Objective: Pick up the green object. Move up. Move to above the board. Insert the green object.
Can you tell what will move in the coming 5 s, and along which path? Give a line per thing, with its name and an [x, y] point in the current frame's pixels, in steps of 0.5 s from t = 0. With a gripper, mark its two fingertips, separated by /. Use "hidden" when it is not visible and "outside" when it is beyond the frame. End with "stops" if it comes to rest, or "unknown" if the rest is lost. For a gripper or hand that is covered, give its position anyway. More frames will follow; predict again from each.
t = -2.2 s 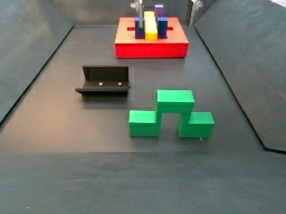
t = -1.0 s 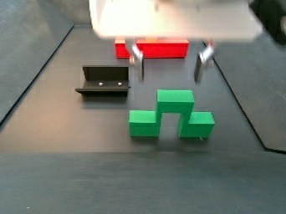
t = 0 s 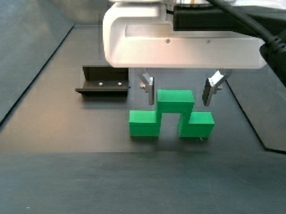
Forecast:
green arch-shaped block: [172, 115] [174, 114] [176, 114] [177, 114] [177, 114] [180, 113] [184, 112] [186, 111] [185, 105] [192, 75] [207, 11]
gripper: [151, 100]/[202, 102] [158, 103]/[205, 103] [158, 103]/[204, 103] [159, 104]/[205, 104] [159, 105]/[204, 106] [170, 104]/[190, 105] [173, 103]/[192, 104] [174, 103]/[193, 104] [171, 99]/[190, 100] [174, 72]/[197, 73] outside

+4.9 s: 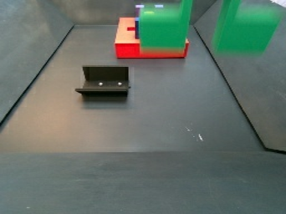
green arch-shaped block: [208, 16] [205, 2] hidden hidden hidden hidden [153, 1] [151, 3] [149, 6] [151, 7] [152, 9]
gripper: outside outside outside outside outside outside outside outside outside outside [144, 2]/[155, 1]

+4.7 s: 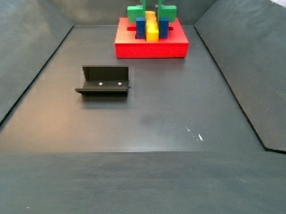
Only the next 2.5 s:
green arch-shaped block: [152, 8] [152, 10] [151, 13] [151, 15] [150, 16] [150, 20]
gripper: outside [144, 2]/[155, 2] [145, 6]/[156, 5] [144, 7]/[155, 7] [143, 8]/[154, 8] [144, 15]/[155, 14]

